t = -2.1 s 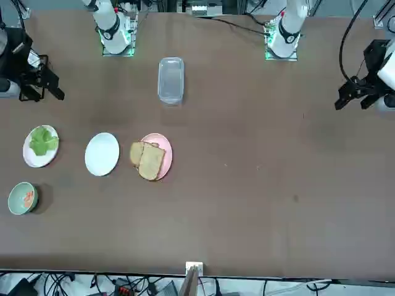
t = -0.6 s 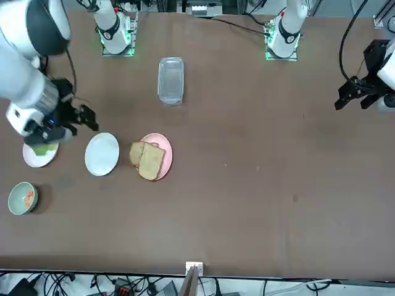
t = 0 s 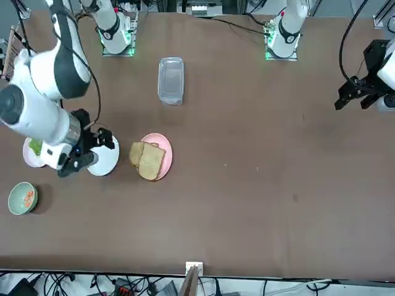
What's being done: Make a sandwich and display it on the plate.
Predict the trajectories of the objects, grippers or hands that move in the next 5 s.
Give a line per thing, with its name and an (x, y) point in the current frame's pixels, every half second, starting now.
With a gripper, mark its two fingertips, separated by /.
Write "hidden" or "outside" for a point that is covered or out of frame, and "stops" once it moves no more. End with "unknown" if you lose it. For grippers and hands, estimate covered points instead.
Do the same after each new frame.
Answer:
left gripper: (113, 149)/(114, 144) (124, 167)/(126, 163) (135, 181)/(135, 174) (141, 182)/(138, 174) (144, 181)/(141, 172) (144, 181)/(145, 170) (143, 180)/(149, 168) (143, 179)/(149, 167) (143, 178)/(148, 167) (144, 177)/(147, 168) (144, 174)/(147, 169)

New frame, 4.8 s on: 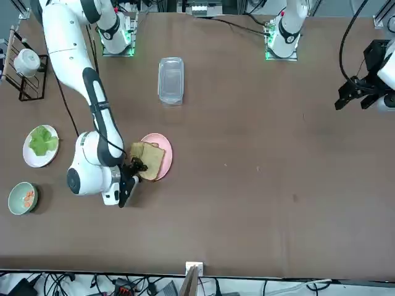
bread slice: (151, 162) (151, 162) (150, 162) (144, 160) (129, 151) (86, 148) (77, 149) (86, 150) (88, 155) (94, 155) (97, 155)
left gripper: (144, 176)/(147, 168) (145, 173)/(147, 170) (144, 173)/(146, 171) (138, 168)/(139, 166) (120, 157)/(121, 155) (76, 153)/(77, 150) (66, 151)/(67, 149) (75, 150)/(77, 148) (80, 153)/(81, 150) (84, 153)/(85, 150) (87, 153)/(88, 150)

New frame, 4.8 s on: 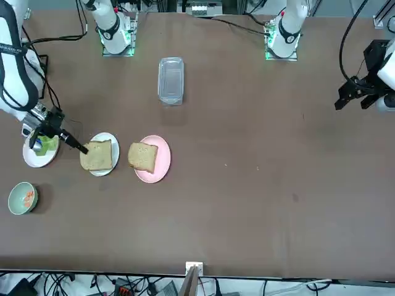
left gripper: (86, 153)/(88, 150) (87, 153)/(89, 150) (89, 153)/(90, 150) (90, 153)/(91, 150) (89, 153)/(90, 150) (81, 152)/(83, 148) (60, 152)/(65, 149) (33, 157)/(46, 154) (37, 169)/(40, 165) (34, 177)/(41, 174) (33, 185)/(44, 181)

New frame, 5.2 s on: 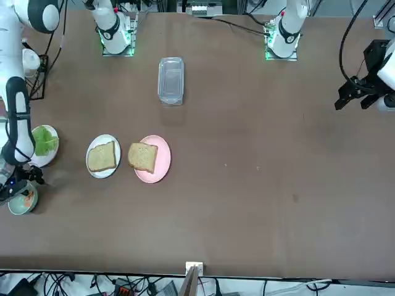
green bowl: (23, 199) (22, 199) (16, 199) (13, 197) (40, 184) (79, 171) (90, 165) (99, 159) (98, 157) stops
orange-pink meat pieces: (28, 199) (27, 200) (21, 199) (18, 197) (43, 181) (80, 170) hidden hidden hidden hidden hidden
left gripper: (32, 189)/(45, 183) (35, 190)/(39, 189) (30, 190)/(35, 188) (29, 187)/(33, 186) (54, 175)/(58, 173) (91, 167)/(94, 166) (99, 163)/(102, 162) (104, 158)/(107, 158) (101, 156)/(103, 155) (98, 154)/(100, 152) (94, 151)/(96, 150)

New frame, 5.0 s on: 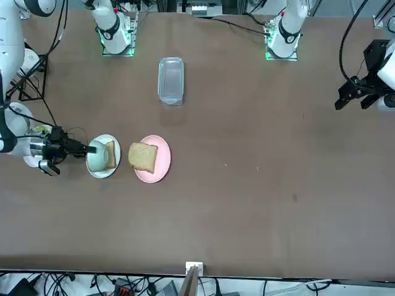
green bowl: (98, 156) (94, 155) (96, 155) (95, 153) (96, 150) (93, 150) (85, 152) (76, 155) (60, 165) (37, 182) (18, 196)
left gripper: (94, 151)/(96, 150) (91, 149)/(93, 147) (91, 147)/(93, 146) (91, 146)/(93, 144) (91, 143)/(93, 141) (88, 143)/(90, 141) (81, 145)/(83, 143) (73, 148)/(75, 146) (61, 158)/(64, 156) (46, 175)/(49, 173) (34, 189)/(37, 187)

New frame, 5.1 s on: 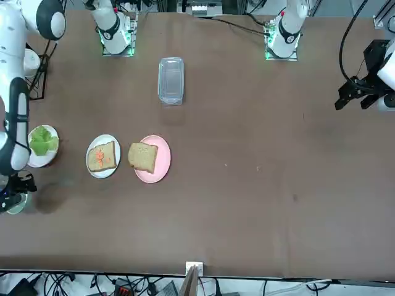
left gripper: (33, 191)/(36, 189) (32, 196)/(36, 195) (33, 195)/(37, 194) (30, 194)/(40, 192) (27, 187)/(35, 186) (39, 173)/(44, 173) (41, 149)/(46, 150) (40, 138)/(47, 139) (41, 137)/(49, 137) (43, 137)/(50, 137) (45, 138)/(51, 137)

